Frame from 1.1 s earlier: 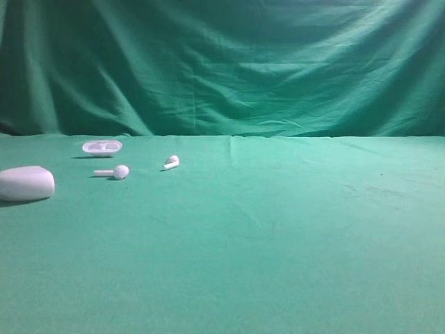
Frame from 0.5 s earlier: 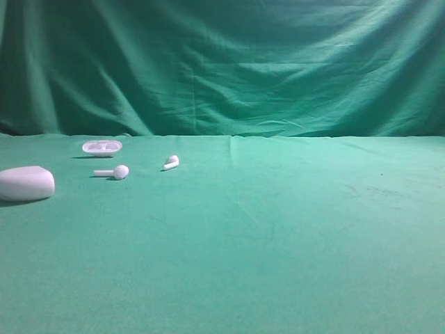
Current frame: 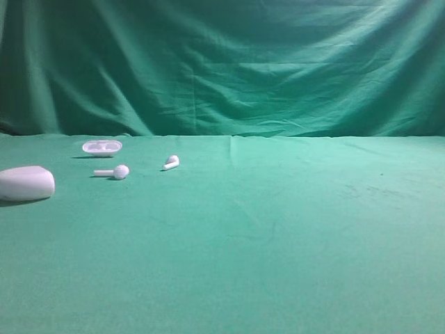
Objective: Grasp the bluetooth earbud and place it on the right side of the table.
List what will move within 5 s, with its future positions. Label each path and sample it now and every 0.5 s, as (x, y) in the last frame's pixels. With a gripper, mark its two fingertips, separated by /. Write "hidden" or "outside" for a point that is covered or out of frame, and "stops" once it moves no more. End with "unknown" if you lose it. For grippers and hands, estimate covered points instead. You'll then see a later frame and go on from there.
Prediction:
white bluetooth earbud: (171, 163) (171, 163) (171, 163) (171, 163) (171, 163) (171, 163) (171, 163) (171, 163) (180, 153) (209, 77) (325, 91)
black robot gripper: outside outside outside outside outside (197, 104)/(223, 107) (178, 130)/(210, 132) (158, 156)/(197, 157) (173, 154)/(191, 154) (202, 78)/(216, 78) (318, 91)/(334, 90)

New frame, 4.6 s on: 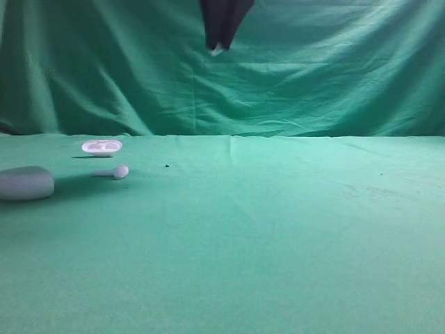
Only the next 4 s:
white bluetooth earbud: (218, 49) (367, 108) (406, 151) (393, 166) stops
black robot gripper: (211, 49)/(225, 49) (360, 108)/(377, 107) (400, 146)/(432, 144) (393, 155)/(440, 150) outside outside outside outside outside

